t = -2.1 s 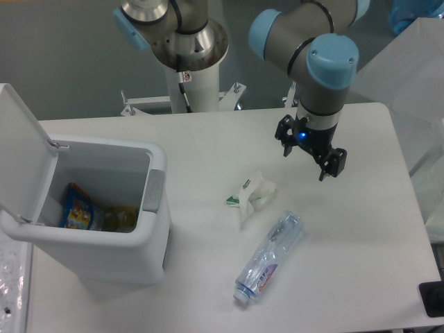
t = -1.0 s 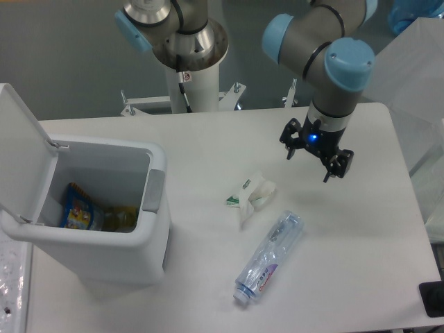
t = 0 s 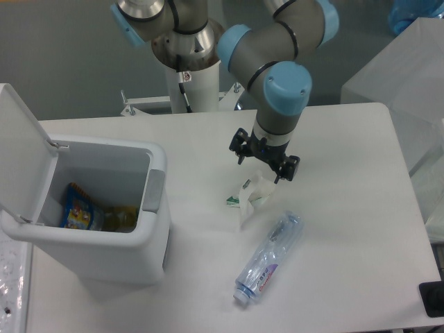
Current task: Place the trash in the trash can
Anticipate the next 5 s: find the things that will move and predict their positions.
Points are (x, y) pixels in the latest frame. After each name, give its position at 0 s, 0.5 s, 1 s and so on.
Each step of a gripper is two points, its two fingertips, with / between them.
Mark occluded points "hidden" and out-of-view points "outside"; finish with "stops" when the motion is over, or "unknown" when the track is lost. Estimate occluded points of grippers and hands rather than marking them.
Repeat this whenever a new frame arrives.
crumpled white plastic wrapper: (253, 196) (252, 196) (252, 196) (250, 200) (241, 201) (225, 201) (178, 185) (122, 180) (103, 196) (112, 217) (112, 217)
gripper: (275, 177)/(241, 160) (272, 184)/(240, 166) (253, 176)/(253, 176) (259, 176)/(259, 176) (257, 183)/(257, 183) (245, 176)/(245, 176) (206, 146)/(206, 146) (139, 135)/(139, 135) (134, 156)/(88, 125) (234, 161)/(180, 139) (304, 223)/(255, 210)

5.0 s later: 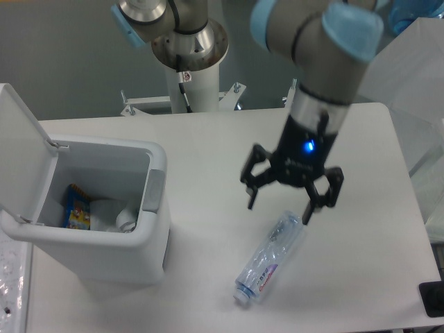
clear plastic water bottle: (270, 257) (270, 257) (270, 257) (270, 257) (270, 257) (270, 257) (270, 257) (270, 257) (268, 256) (265, 262) (260, 273)
gripper: (304, 223)/(255, 210) (306, 247)/(260, 235) (290, 274)/(247, 259) (281, 292)/(241, 274) (270, 303)/(231, 286) (270, 302)/(232, 285) (262, 309)/(227, 291) (260, 305)/(234, 291) (250, 300)/(243, 296) (250, 301)/(244, 298) (257, 302)/(250, 299)

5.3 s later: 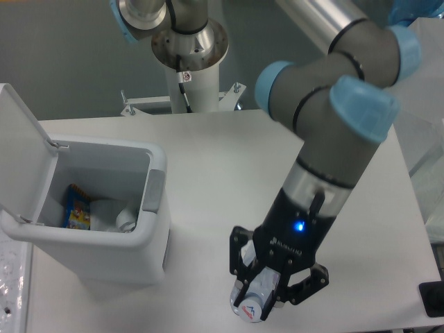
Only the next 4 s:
clear plastic water bottle: (257, 280) (215, 257) (143, 191) (80, 182) (77, 193) (72, 222) (68, 223) stops
gripper: (258, 309)/(250, 305) (214, 259)/(205, 252) (142, 181)/(131, 170) (64, 172)/(54, 158) (73, 184)/(53, 155) (120, 182)/(77, 126) (258, 184)/(206, 141) (354, 215)/(301, 195) (378, 209)/(326, 197)

